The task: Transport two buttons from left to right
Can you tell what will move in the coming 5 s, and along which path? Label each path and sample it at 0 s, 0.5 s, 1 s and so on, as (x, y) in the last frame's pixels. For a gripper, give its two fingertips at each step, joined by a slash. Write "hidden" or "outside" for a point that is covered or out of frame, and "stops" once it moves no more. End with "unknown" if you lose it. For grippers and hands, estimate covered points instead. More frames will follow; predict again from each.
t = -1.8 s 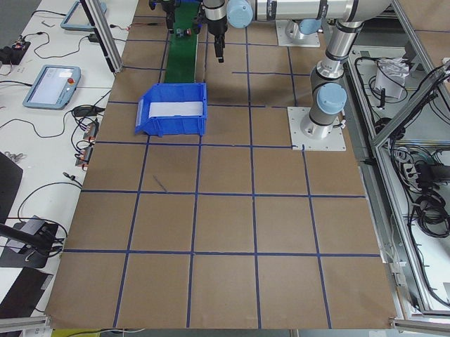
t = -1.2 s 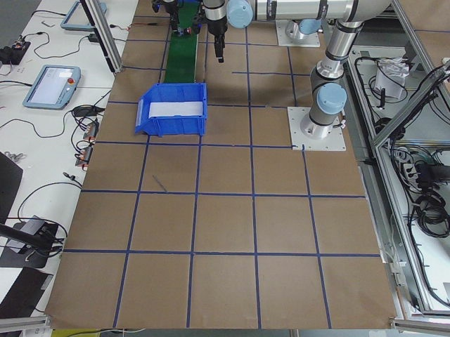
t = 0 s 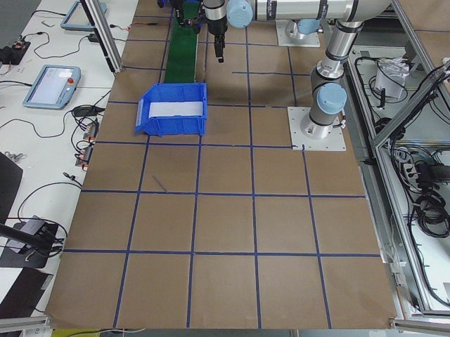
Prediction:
robot's right gripper: (183, 28)/(183, 23) (187, 1)/outside outside outside outside outside outside outside outside outside outside

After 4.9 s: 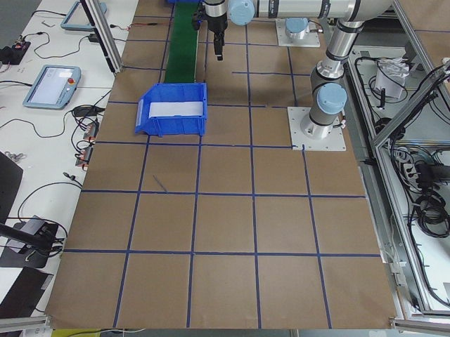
robot's left gripper: (220, 60)/(222, 47) (220, 60)/(221, 47) (220, 60)/(221, 47) (220, 60)/(221, 46) (215, 56)/(216, 43) (216, 50)/(218, 37) (229, 43)/(230, 30) (231, 41)/(232, 28) (213, 46)/(214, 33) (195, 47)/(196, 34) (193, 53)/(193, 39)

